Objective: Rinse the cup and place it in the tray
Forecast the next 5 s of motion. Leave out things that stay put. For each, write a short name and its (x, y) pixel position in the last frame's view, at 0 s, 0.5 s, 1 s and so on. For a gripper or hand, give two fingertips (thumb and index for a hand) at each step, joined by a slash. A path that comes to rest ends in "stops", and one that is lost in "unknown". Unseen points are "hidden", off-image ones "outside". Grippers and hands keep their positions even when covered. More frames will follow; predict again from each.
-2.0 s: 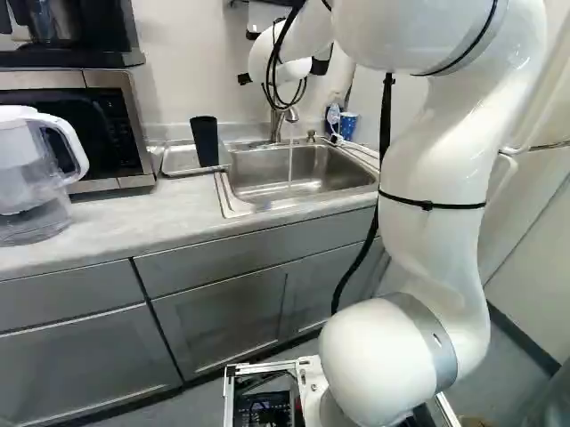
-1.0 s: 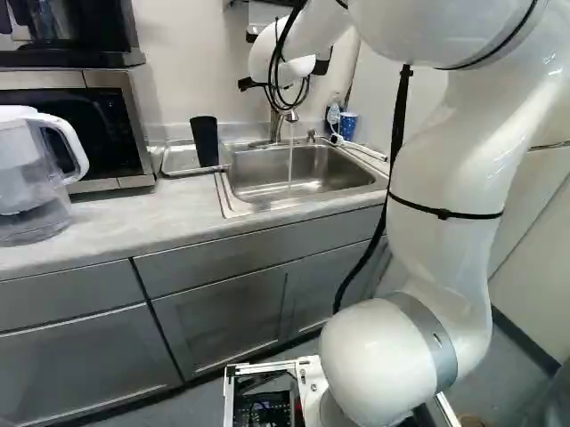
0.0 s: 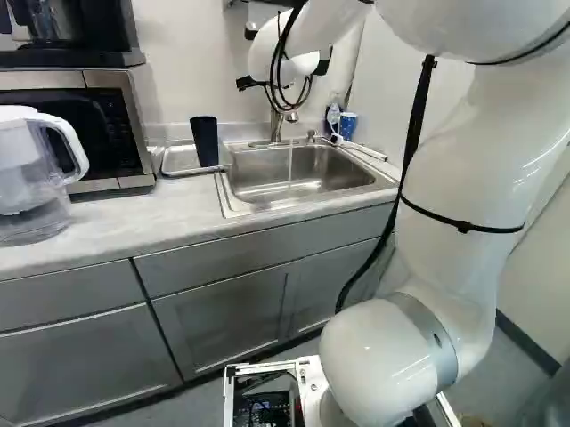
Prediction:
robot gripper: (239, 87)/(289, 85) (238, 84)/(288, 83) (238, 80)/(287, 81) (238, 79)/(286, 80) (239, 84)/(286, 85) (241, 89)/(287, 91) (239, 91)/(286, 94) (233, 89)/(282, 95) (230, 91)/(281, 99) (235, 107)/(286, 114) (244, 119)/(295, 126)

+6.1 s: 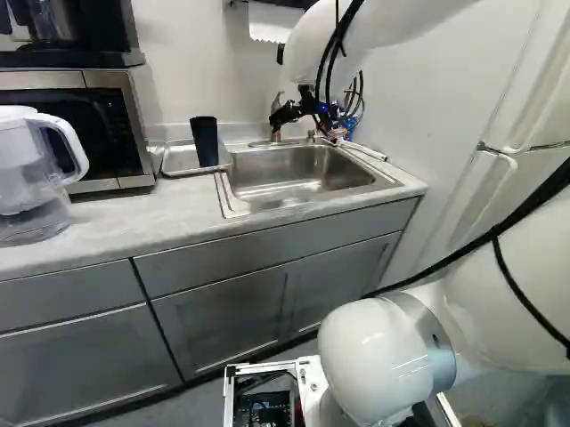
robot gripper: (273, 131)/(328, 139) (273, 131)/(328, 139) (273, 131)/(328, 139) (274, 131)/(328, 138) (274, 131)/(328, 138) (274, 132)/(328, 137) (274, 132)/(328, 137) (274, 133)/(328, 137) (274, 134)/(327, 139) (274, 138)/(326, 149) (275, 147)/(327, 159)
human hand: outside outside outside outside outside (529, 196)/(521, 202) (510, 185)/(500, 197) (503, 195)/(494, 207) (502, 207)/(492, 218) (500, 214)/(490, 223) (493, 215)/(483, 223)

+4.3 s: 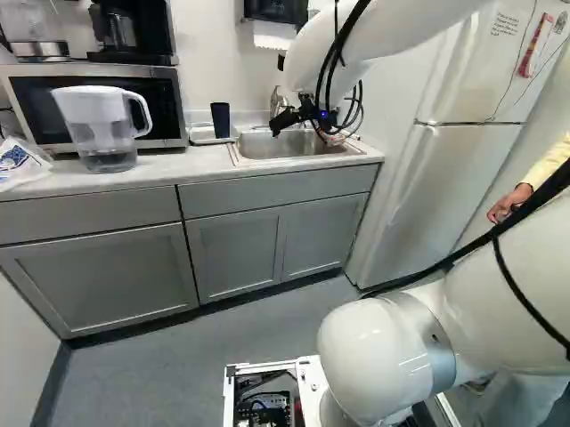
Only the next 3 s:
robot gripper: (274, 135)/(327, 143) (274, 143)/(326, 157) (275, 154)/(328, 164) (277, 167)/(333, 173) (281, 181)/(340, 183) (285, 191)/(345, 191) (288, 197)/(349, 198)
human hand: (502, 212)/(493, 222) (497, 218)/(487, 226) (486, 212)/(477, 220) (486, 215)/(476, 223) (485, 212)/(477, 219) (488, 210)/(483, 217) (490, 211)/(485, 217)

